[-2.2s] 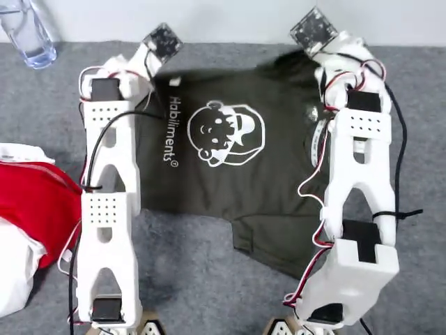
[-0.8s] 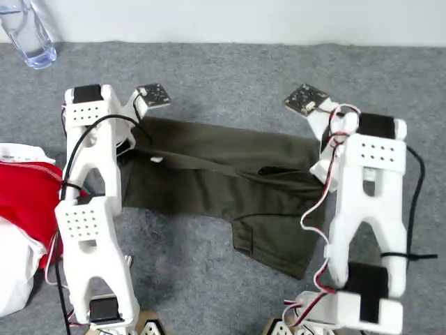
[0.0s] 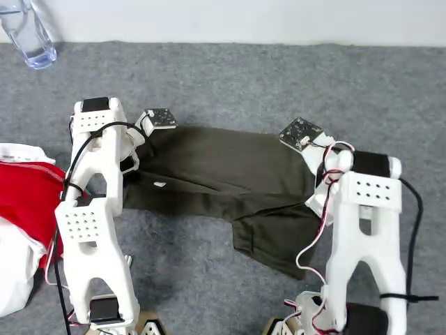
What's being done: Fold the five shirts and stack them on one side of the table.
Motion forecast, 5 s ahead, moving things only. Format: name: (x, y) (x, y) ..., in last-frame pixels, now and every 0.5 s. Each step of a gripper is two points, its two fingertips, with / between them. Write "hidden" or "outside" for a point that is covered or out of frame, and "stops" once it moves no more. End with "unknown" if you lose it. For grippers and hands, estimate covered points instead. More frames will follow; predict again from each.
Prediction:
left gripper: (128, 181)/(132, 183) (124, 188)/(135, 188) (114, 181)/(128, 184) (107, 167)/(126, 173) (91, 147)/(111, 153) (71, 154)/(90, 159) (69, 158)/(88, 163) (71, 161)/(89, 166) stops
right gripper: (316, 207)/(320, 205) (316, 207)/(321, 204) (319, 203)/(329, 198) (321, 201)/(333, 193) (312, 194)/(324, 187) (297, 210)/(307, 204) (274, 226)/(280, 221) (270, 231)/(275, 227) (270, 232)/(275, 229) (274, 226)/(278, 223) (277, 220)/(282, 217)

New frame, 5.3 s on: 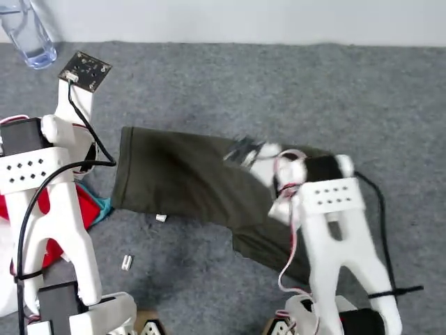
left gripper: (71, 161)/(89, 166) (71, 161)/(89, 166) (71, 161)/(89, 166) (71, 161)/(89, 166) (71, 161)/(89, 167) (72, 163)/(90, 168) (75, 166)/(93, 172) (155, 176)/(172, 185) (200, 212)/(215, 225) (239, 243)/(249, 259) (247, 253)/(252, 271)
right gripper: (279, 216)/(284, 213) (297, 191)/(302, 188) (316, 166)/(320, 164) (301, 178)/(305, 175) (274, 202)/(278, 199) (246, 233)/(250, 230) (273, 238)/(277, 234) (302, 261)/(308, 258) (313, 259)/(318, 257) (321, 257)/(327, 256) (322, 258)/(328, 256)

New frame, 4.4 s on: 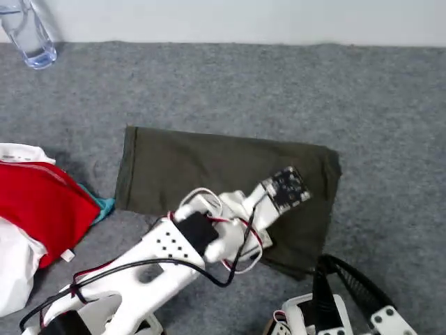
left gripper: (237, 241)/(249, 257) (246, 251)/(251, 268) (261, 252)/(265, 268) (272, 252)/(274, 259) (277, 240)/(279, 245) (266, 241)/(268, 251) (255, 242)/(257, 257) (248, 244)/(250, 262) (255, 249)/(256, 259) (258, 241)/(259, 245) (257, 222)/(259, 226)

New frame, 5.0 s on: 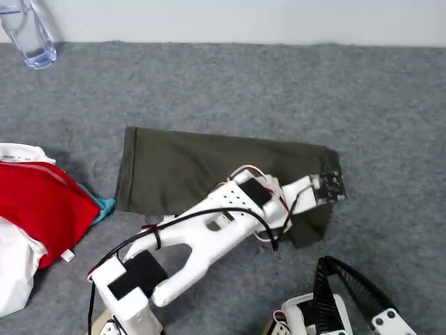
dark olive green t-shirt: (233, 182) (230, 177) (227, 173) (227, 173) (227, 173) (227, 173) (227, 173) (227, 173) (227, 173) (227, 173) (223, 172)
left gripper: (257, 222)/(259, 226) (251, 195)/(253, 198) (247, 165)/(251, 167) (250, 152)/(256, 156) (240, 158)/(254, 166) (224, 180)/(240, 187) (201, 164)/(219, 170) (128, 156)/(148, 158) (120, 166)/(140, 167) (122, 170)/(140, 169) (129, 163)/(133, 163)
right gripper: (322, 258)/(328, 256) (322, 258)/(328, 256) (322, 258)/(328, 256) (322, 258)/(328, 256) (322, 258)/(328, 256) (322, 258)/(328, 256) (322, 258)/(328, 256) (312, 251)/(318, 248) stops

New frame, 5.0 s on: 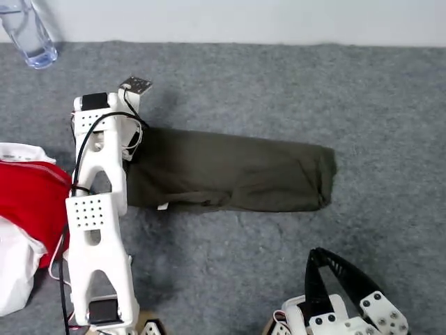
dark olive green t-shirt: (223, 172) (208, 170) (223, 170) (242, 172) (258, 174) stops
left gripper: (129, 163)/(133, 163) (110, 161)/(114, 161) (151, 161)/(155, 162) (218, 168)/(221, 170) (275, 173)/(279, 176) (289, 166)/(300, 172) (275, 150)/(292, 157) (210, 131)/(228, 135) (115, 152)/(130, 153) (78, 179)/(89, 179) (78, 181)/(88, 182)
right gripper: (312, 251)/(318, 248) (312, 251)/(318, 248) (312, 251)/(318, 248) (312, 251)/(318, 248) (312, 251)/(318, 248) (312, 251)/(318, 248) (309, 247)/(316, 245) (295, 232)/(301, 229) (276, 222)/(282, 219) (261, 208)/(267, 205) (269, 193)/(278, 191)

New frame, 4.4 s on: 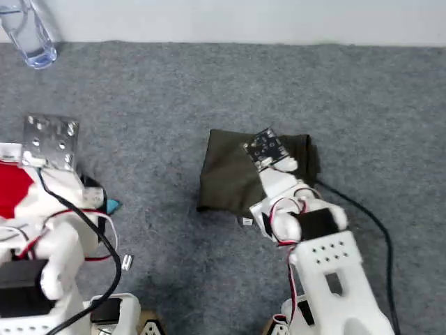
dark olive green t-shirt: (257, 176) (258, 176) (259, 177) (261, 177) (261, 177) (261, 177) (264, 177) (279, 174) (284, 168) stops
left gripper: (78, 179)/(89, 179) (78, 181)/(88, 181) (78, 183)/(87, 184) (78, 186)/(86, 186) (79, 186)/(87, 187) (79, 186)/(88, 187) stops
right gripper: (260, 211)/(265, 208) (267, 196)/(276, 194) (275, 181)/(287, 180) (282, 166)/(298, 165) (286, 175)/(303, 175) (290, 184)/(308, 185) (298, 182)/(311, 183) (319, 164)/(324, 161) (322, 156)/(328, 151) (307, 158)/(318, 158) (292, 161)/(309, 165)

